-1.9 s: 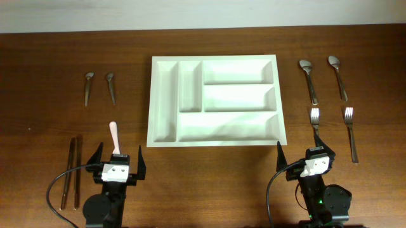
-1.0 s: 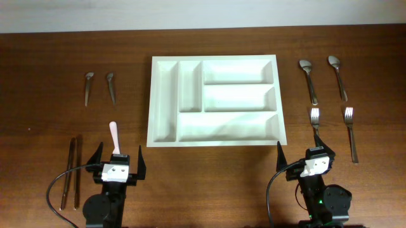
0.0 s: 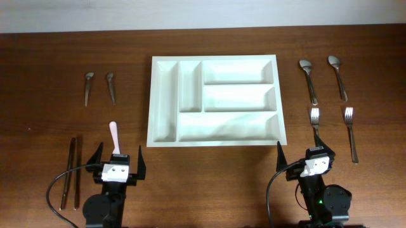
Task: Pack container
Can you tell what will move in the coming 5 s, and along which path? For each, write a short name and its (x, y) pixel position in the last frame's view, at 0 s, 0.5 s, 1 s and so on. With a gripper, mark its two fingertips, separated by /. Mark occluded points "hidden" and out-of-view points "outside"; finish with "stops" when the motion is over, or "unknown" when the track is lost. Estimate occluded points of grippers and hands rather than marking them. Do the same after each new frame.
robot's right gripper: (280, 142)/(313, 136) (280, 142)/(313, 136) (280, 142)/(313, 136) (280, 142)/(313, 136) (303, 131)/(341, 132) (309, 113)/(346, 115) (323, 105)/(358, 101) (322, 102)/(355, 97) (314, 112)/(344, 108) (316, 120)/(346, 120) (307, 137)/(335, 137)

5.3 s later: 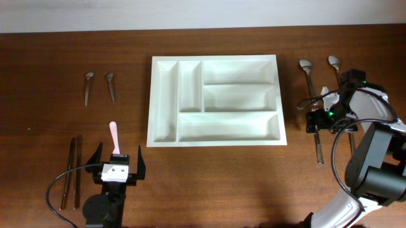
metal fork: (317, 135) (317, 135) (317, 135) (317, 135) (317, 135) (318, 135) (319, 135) (320, 132) (321, 114) (291, 78) (266, 57)
robot's right gripper: (308, 131)/(337, 131) (308, 132)/(335, 130) (307, 133)/(334, 131) (307, 134)/(334, 132) (313, 134)/(328, 134) (317, 135)/(323, 135) (320, 135)/(320, 135) (320, 134)/(320, 134) (321, 113)/(322, 113) (318, 64)/(318, 64) (265, 53)/(265, 54)

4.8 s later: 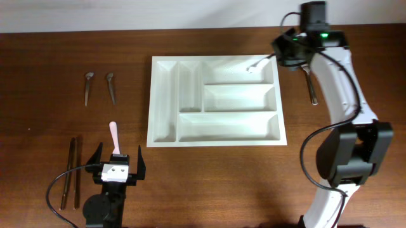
metal fork: (273, 56) (255, 58) (239, 70) (237, 72) (236, 80) stops
robot's right gripper: (276, 52)/(276, 52) (257, 56)/(258, 57) (241, 69)/(242, 69) (240, 72)/(240, 72) (240, 59)/(242, 79) (250, 29)/(269, 50) (293, 51)/(328, 50) (339, 86)/(375, 81) (346, 119)/(377, 119) (335, 132)/(363, 132) (336, 133)/(363, 133)

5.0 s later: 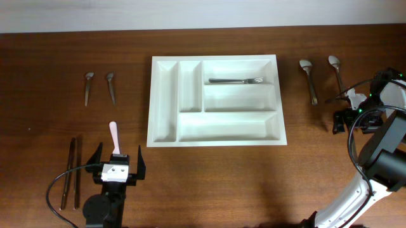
metal fork: (351, 134) (351, 134) (351, 134) (351, 134) (351, 134) (347, 135) (347, 130) (331, 101) (323, 67) (273, 50) (242, 57)
robot's right gripper: (336, 133)/(363, 133) (333, 134)/(361, 134) (334, 134)/(360, 134) (336, 135)/(358, 135) (341, 136)/(353, 135) (345, 134)/(348, 134) (348, 130)/(348, 130) (326, 105)/(326, 105) (334, 59)/(334, 59) (268, 45)/(268, 45) (245, 55)/(245, 56)

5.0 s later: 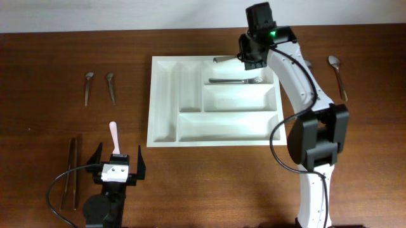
metal fork: (242, 57) (241, 65) (237, 75) stops
robot's right gripper: (245, 55)/(245, 56) (244, 61)/(244, 65) (243, 46)/(247, 65) (282, 50)/(309, 57) (301, 67)/(327, 60) (297, 78)/(323, 72) (301, 81)/(327, 78) (301, 80)/(327, 77) (299, 82)/(324, 79) (296, 83)/(321, 80) (295, 84)/(320, 80)

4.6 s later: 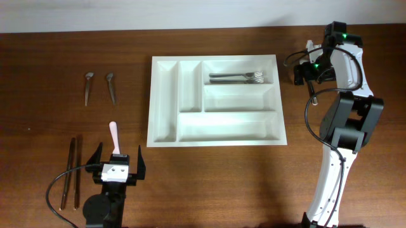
large metal spoon: (310, 81) (310, 81) (310, 81) (310, 81) (310, 81) (310, 81) (309, 81) (308, 81) (308, 69) (308, 54) (298, 51)
robot's right gripper: (296, 83)/(321, 79) (295, 84)/(320, 80) (295, 85)/(320, 81) (295, 86)/(320, 82) (295, 87)/(320, 83) (297, 87)/(319, 84) (304, 84)/(311, 83) (307, 83)/(308, 83) (309, 77)/(310, 77) (315, 47)/(315, 47) (297, 51)/(298, 51)

